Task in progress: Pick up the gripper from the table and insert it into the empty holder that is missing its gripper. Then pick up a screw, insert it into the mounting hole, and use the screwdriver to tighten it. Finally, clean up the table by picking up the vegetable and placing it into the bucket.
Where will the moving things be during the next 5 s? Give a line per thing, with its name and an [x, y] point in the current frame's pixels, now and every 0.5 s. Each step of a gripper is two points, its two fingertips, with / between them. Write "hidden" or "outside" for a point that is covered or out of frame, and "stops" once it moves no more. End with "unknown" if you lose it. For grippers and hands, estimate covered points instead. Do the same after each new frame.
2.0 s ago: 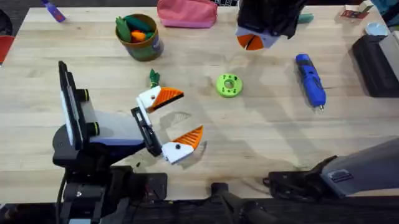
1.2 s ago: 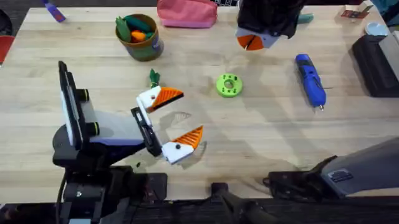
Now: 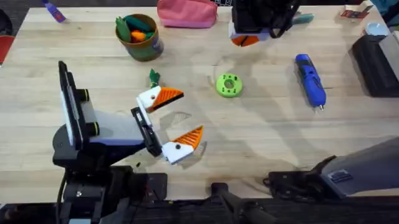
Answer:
right gripper: [239, 45]/[241, 47] [223, 50]/[225, 52] [196, 67]/[198, 68] [179, 82]/[181, 83] [163, 98]/[169, 94] [158, 109]/[189, 83] [180, 93]/[216, 69] [239, 79]/[281, 71] [251, 70]/[286, 77] [236, 59]/[267, 69] [228, 65]/[256, 76]

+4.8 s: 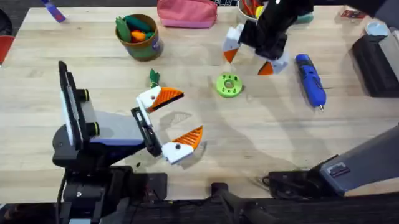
right gripper: [230, 63]/[258, 74] [226, 68]/[252, 80] [225, 72]/[246, 82] [226, 72]/[244, 81] [226, 76]/[243, 84] [227, 77]/[242, 84] [228, 77]/[241, 83] [229, 78]/[240, 83] [234, 79]/[238, 81] [234, 79]/[237, 81] [234, 75]/[236, 77]

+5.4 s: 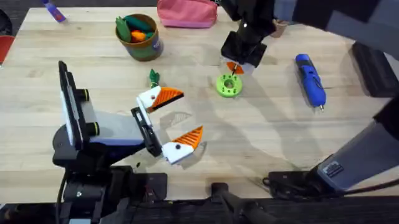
small black screw: [234, 72] [234, 53] [231, 34] hidden hidden hidden hidden hidden hidden hidden hidden
right gripper: [233, 72]/[236, 73] [233, 53]/[236, 55] [222, 35]/[225, 37] [191, 55]/[194, 56] [184, 77]/[186, 78] [182, 79]/[185, 81] [171, 86]/[173, 87] [159, 92]/[162, 93] [158, 91]/[160, 92] [156, 91]/[159, 92] [154, 93]/[157, 93]

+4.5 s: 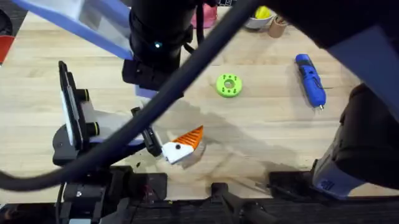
right gripper: [156, 91]/[159, 92] [154, 93]/[157, 93] [153, 94]/[155, 95] [152, 94]/[155, 95] [152, 95]/[154, 96] [152, 96]/[154, 96] [152, 96]/[154, 97] [150, 100]/[157, 92] [149, 105]/[160, 85] [148, 109]/[164, 79] [175, 102]/[200, 76]

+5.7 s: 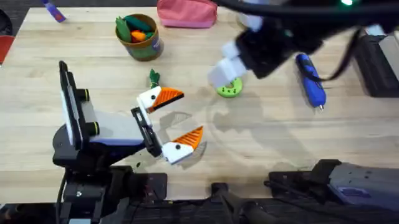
small black screw: [153, 97] [153, 97] [155, 101] [159, 109] [160, 112] stops
left gripper: [183, 94]/[203, 126] [183, 94]/[203, 126] [186, 98]/[200, 122] [190, 105]/[195, 115] [192, 107]/[194, 112] stops
right gripper: [223, 89]/[262, 72] [238, 81]/[279, 68] [247, 79]/[288, 68] [252, 82]/[291, 71] [275, 80]/[315, 75] [292, 75]/[332, 74] [294, 67]/[332, 67] [297, 71]/[330, 68] [299, 74]/[328, 69] [299, 75]/[323, 70] [300, 76]/[318, 72]

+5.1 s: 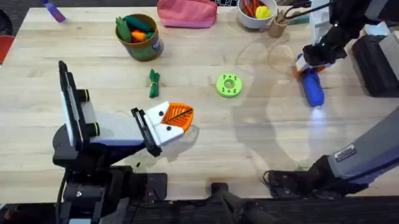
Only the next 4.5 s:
blue electric screwdriver: [310, 81] [313, 73] [315, 50] [295, 31] [254, 28] [213, 31] [173, 43] [147, 45] [140, 44] [137, 48]
right gripper: [300, 77]/[317, 72] [303, 67]/[320, 65] [307, 34]/[327, 33] [290, 3]/[311, 3] [248, 1]/[268, 1] [203, 2]/[222, 0] [151, 6]/[169, 0] [123, 24]/[138, 2] [119, 40]/[131, 6] [117, 46]/[128, 12]

